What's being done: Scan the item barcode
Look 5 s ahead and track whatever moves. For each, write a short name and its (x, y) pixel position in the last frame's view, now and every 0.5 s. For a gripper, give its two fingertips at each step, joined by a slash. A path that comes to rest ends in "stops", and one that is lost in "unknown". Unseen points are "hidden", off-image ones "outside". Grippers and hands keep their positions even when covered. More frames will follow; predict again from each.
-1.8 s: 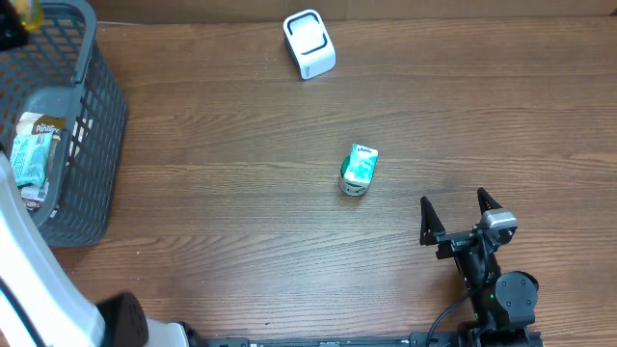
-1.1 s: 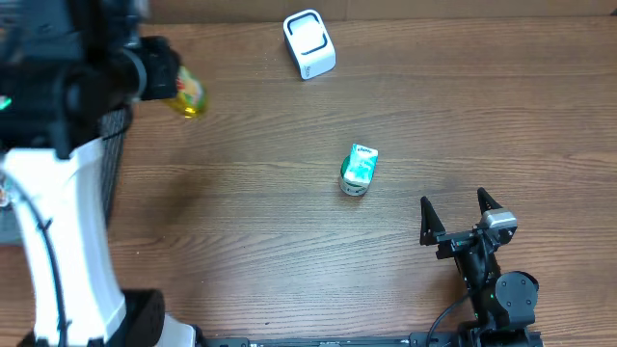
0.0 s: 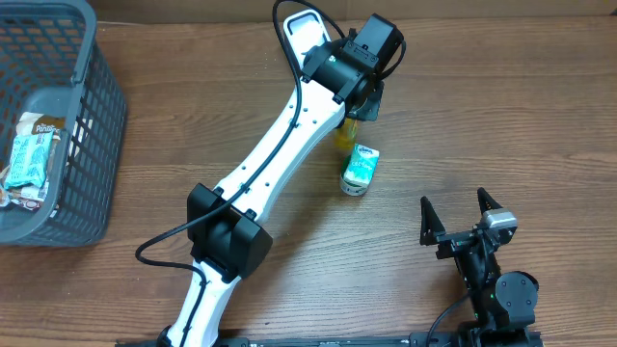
yellow bottle with silver cap: (347, 126) (335, 136) (333, 148) stops
robot's left gripper: (345, 100)/(356, 102) (334, 114)/(345, 116) (327, 126)/(344, 129) (313, 132)/(353, 140) (306, 99)/(355, 106) (195, 41)/(262, 36) (30, 69)/(111, 41) outside outside outside/(26, 125) outside/(37, 147)

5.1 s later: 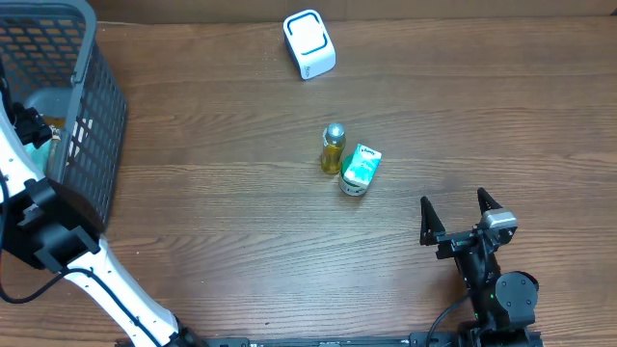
brown and cream snack bag: (30, 162) (30, 162) (30, 162) (30, 162) (30, 164) (30, 165) (29, 169) (29, 173) stops
robot's left gripper: outside/(34, 147) outside/(53, 162) (12, 180)/(65, 168) (18, 187)/(62, 180) (39, 181)/(45, 180) (43, 182)/(52, 180) (35, 188)/(67, 181) (22, 201)/(69, 187) (21, 205)/(64, 192) stops

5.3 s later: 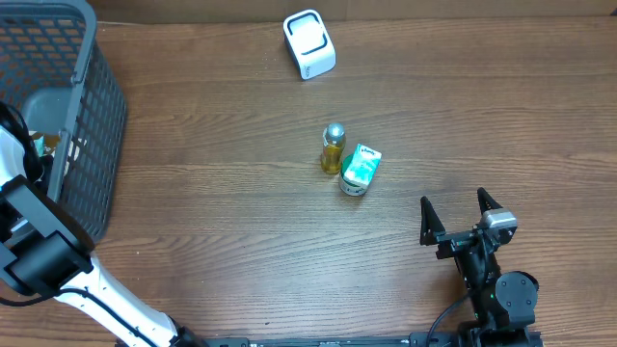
teal packet: (26, 162) (24, 162) (13, 149) (2, 137) hidden (69, 40) (188, 91) hidden hidden hidden (245, 169)
brown and cream snack bag: (27, 176) (25, 178) (18, 161) (12, 145) (2, 87) (102, 69) (201, 120) (228, 157) (234, 175) (240, 190) (243, 199)
robot's left gripper: (25, 206)/(56, 197) (22, 210)/(51, 201) (32, 210)/(37, 207) outside/(4, 162) outside (100, 90)/(106, 88) (202, 135)/(207, 133) (220, 168)/(223, 167) (238, 196)/(241, 196) (231, 206)/(266, 201) (228, 158)/(270, 152)

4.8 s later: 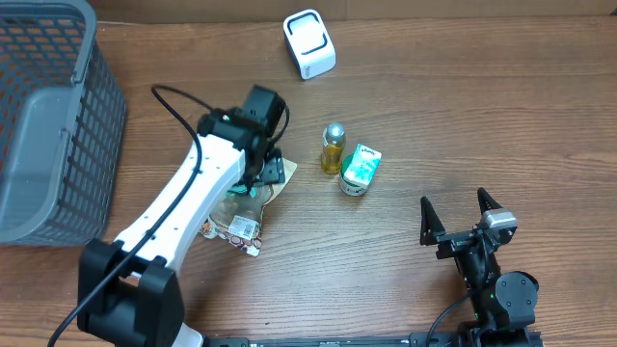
robot's left gripper: (230, 180)/(269, 174) (215, 127)/(267, 120) (156, 96)/(213, 81) stops
robot's right gripper: (427, 199)/(477, 190) (427, 199)/(477, 190) (427, 199)/(477, 190) (427, 199)/(477, 190) (427, 199)/(477, 190) (427, 199)/(477, 190) (427, 199)/(477, 190) (425, 198)/(473, 188) (448, 195)/(500, 184) (448, 162)/(502, 156) (425, 145)/(475, 145)

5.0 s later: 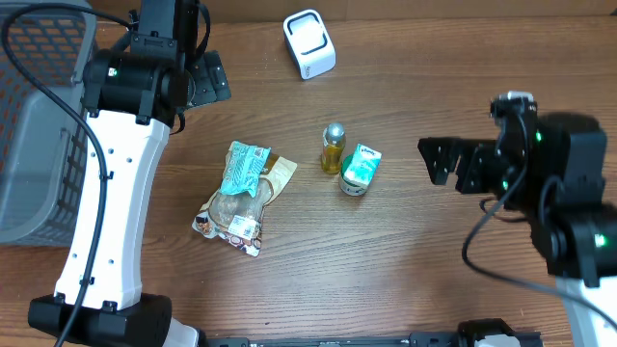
robot's right gripper: (425, 145)/(475, 145) (419, 132)/(468, 135) (417, 130)/(467, 134) (417, 131)/(467, 135) (417, 131)/(467, 135) (417, 131)/(467, 135) (410, 133)/(456, 136) (401, 137)/(444, 141) stops

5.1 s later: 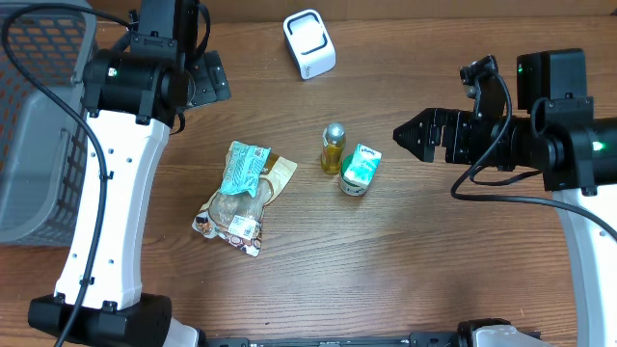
robot's right gripper: (400, 136)/(443, 140) (401, 123)/(443, 125) (373, 122)/(419, 125) (347, 136)/(395, 133) (344, 126)/(392, 122) (350, 123)/(399, 117) (367, 111)/(415, 112) (383, 116)/(431, 126) (331, 135)/(382, 137) (308, 131)/(356, 128) (310, 144)/(351, 141)

